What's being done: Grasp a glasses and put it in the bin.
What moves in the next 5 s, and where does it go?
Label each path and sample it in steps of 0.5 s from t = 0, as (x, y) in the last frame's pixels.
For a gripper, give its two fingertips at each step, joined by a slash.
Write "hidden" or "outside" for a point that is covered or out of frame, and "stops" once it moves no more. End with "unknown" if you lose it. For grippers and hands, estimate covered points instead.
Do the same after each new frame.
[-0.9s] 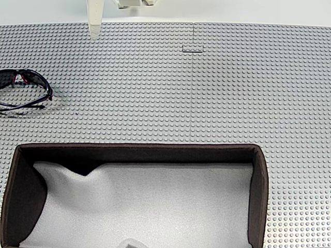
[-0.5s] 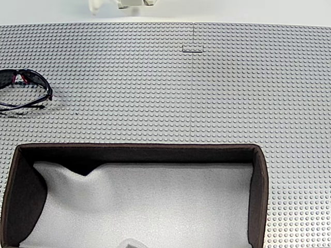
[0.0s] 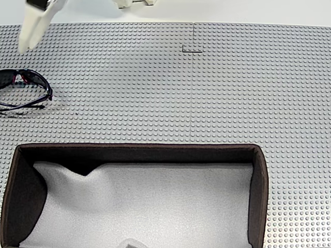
black sunglasses with red accents: (22, 88) (22, 88) (22, 88) (15, 76) (17, 54) (50, 144) (68, 182) (74, 215) (66, 223) (63, 224) (63, 224)
white robot gripper: (21, 53)/(31, 48) (10, 66)/(30, 52) (21, 84)/(33, 73) (25, 65)/(30, 61) (22, 44)/(26, 42) (56, 121)/(58, 116) (58, 149)/(64, 137) (62, 152)/(67, 137) outside outside outside

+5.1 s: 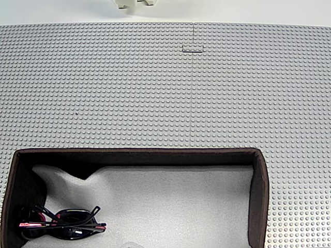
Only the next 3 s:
white robot gripper: outside outside (95, 24)/(97, 22) (103, 32)/(104, 29) (103, 36)/(105, 33) (101, 37)/(103, 35) (101, 39)/(102, 37)

